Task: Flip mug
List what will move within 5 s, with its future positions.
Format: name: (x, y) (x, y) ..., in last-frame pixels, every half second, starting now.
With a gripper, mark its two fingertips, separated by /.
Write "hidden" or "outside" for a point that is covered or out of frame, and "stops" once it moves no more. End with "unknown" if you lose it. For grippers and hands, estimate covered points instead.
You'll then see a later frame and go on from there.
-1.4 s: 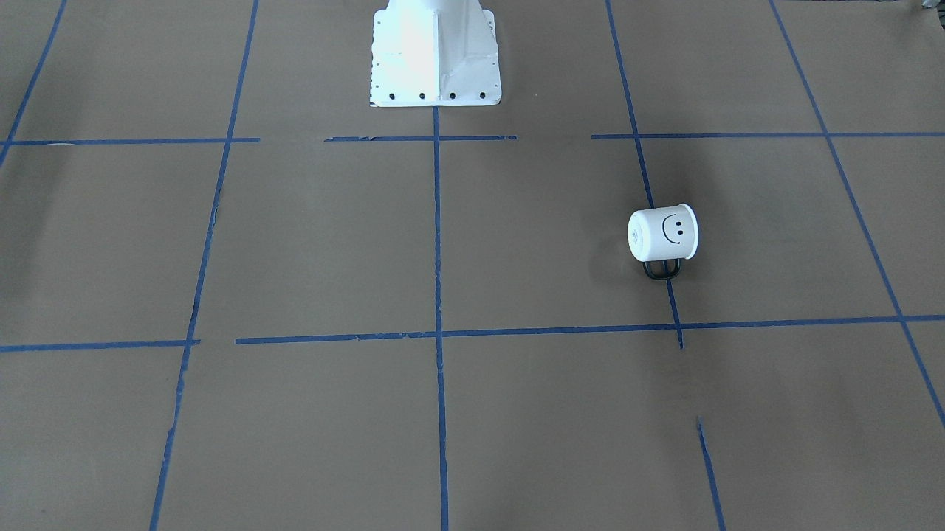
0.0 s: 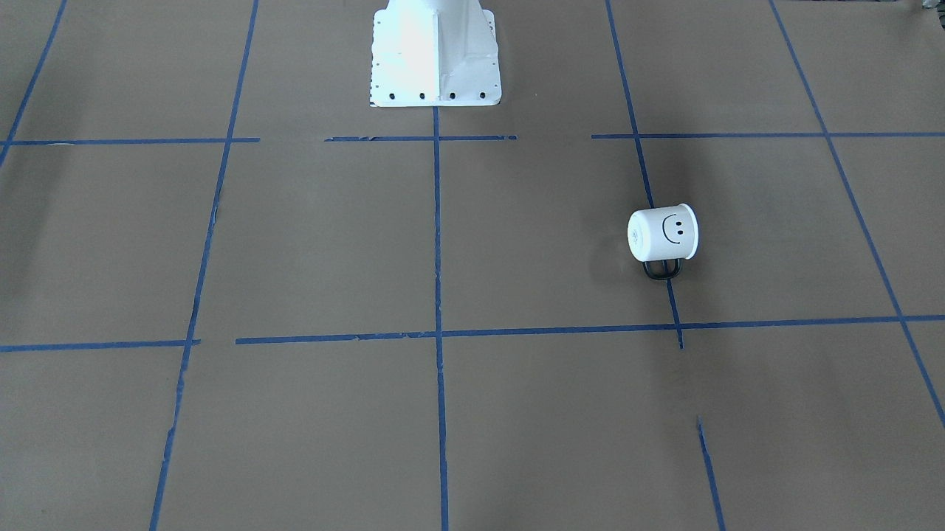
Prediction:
white smiley mug with black handle: (663, 236) (663, 236) (663, 236) (663, 236) (663, 236) (663, 236) (663, 236) (663, 236) (663, 236) (642, 245) (610, 259)
robot's left gripper: outside outside/(934, 208) (887, 220)/(857, 213) (820, 224)/(796, 212) (770, 235)/(756, 218) (722, 225)/(720, 203) (705, 223)/(711, 201) (687, 226)/(691, 206) (678, 232)/(679, 216) (665, 228)/(665, 226) (652, 232)/(651, 231)

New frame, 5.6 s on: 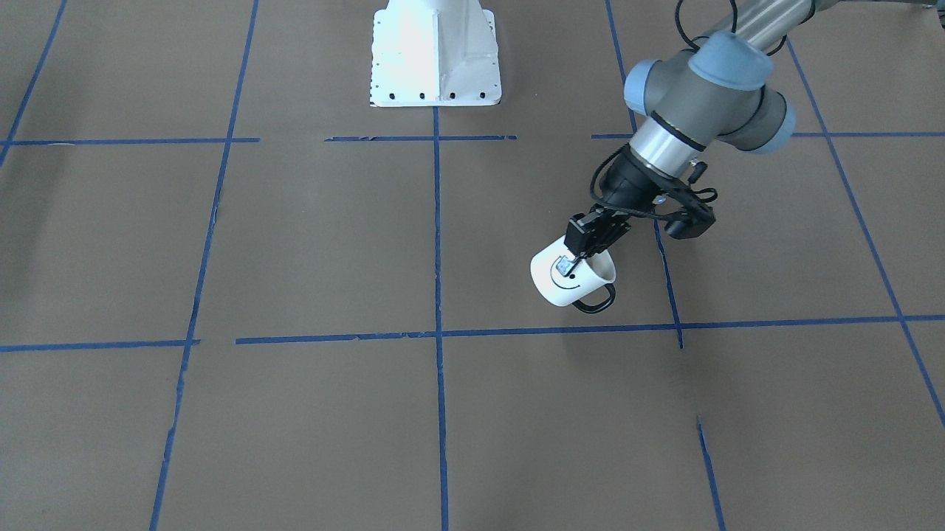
white smiley mug with black handle: (573, 274) (508, 263) (460, 253) (450, 248) (439, 243) stops
robot's left gripper: (568, 274)/(566, 274) (474, 257)/(470, 258) (434, 259)/(429, 260) (425, 255)/(421, 255) (413, 249)/(409, 249) (415, 250)/(404, 250) (425, 248)/(396, 248) (444, 222)/(388, 220) (483, 216)/(417, 216) (628, 263)/(554, 262) (873, 304)/(789, 293)

